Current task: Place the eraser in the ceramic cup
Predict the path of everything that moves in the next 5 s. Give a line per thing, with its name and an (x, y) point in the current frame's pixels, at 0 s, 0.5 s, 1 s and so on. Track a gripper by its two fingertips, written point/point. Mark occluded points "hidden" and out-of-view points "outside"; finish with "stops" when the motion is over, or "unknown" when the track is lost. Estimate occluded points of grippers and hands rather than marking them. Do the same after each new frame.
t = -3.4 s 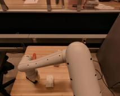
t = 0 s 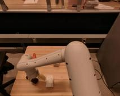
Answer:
black eraser: (32, 79) (32, 79) (32, 79) (32, 79) (32, 79) (33, 79) (34, 78) (34, 77) (35, 76) (36, 74) (38, 71)
robot's right gripper: (44, 81)/(32, 82) (43, 79)/(31, 81) (38, 72)/(26, 81) (38, 72)/(27, 82) (38, 74)/(27, 84) (37, 77)/(31, 82) (34, 79)/(34, 80) (35, 78)/(34, 78) (36, 77)/(35, 77) (37, 75)/(37, 76) (40, 72)/(39, 72)

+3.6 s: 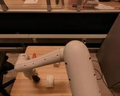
black eraser: (34, 77) (35, 76) (37, 74) (39, 71) (41, 68) (44, 67) (48, 67) (51, 66) (55, 66) (58, 67) (61, 68)
robot's right gripper: (35, 78)/(34, 78) (37, 76)/(36, 77) (38, 75)/(37, 75) (40, 72)/(39, 72) (42, 69)/(41, 69) (45, 68)/(45, 68) (49, 67)/(49, 68) (52, 67)/(52, 67) (56, 67)/(55, 67) (59, 68)/(58, 68) (63, 69)/(62, 69)

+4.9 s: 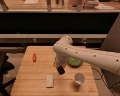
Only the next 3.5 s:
black eraser: (60, 68) (65, 70) (69, 72) (72, 74) (73, 75) (74, 75) (75, 76) (77, 76)
robot's right gripper: (61, 68)/(60, 69) (67, 70)/(66, 70) (73, 73)/(72, 73) (74, 74)/(73, 74) (75, 76)/(74, 76) (78, 76)/(74, 76) (82, 77)/(72, 77) (85, 77)/(71, 76)

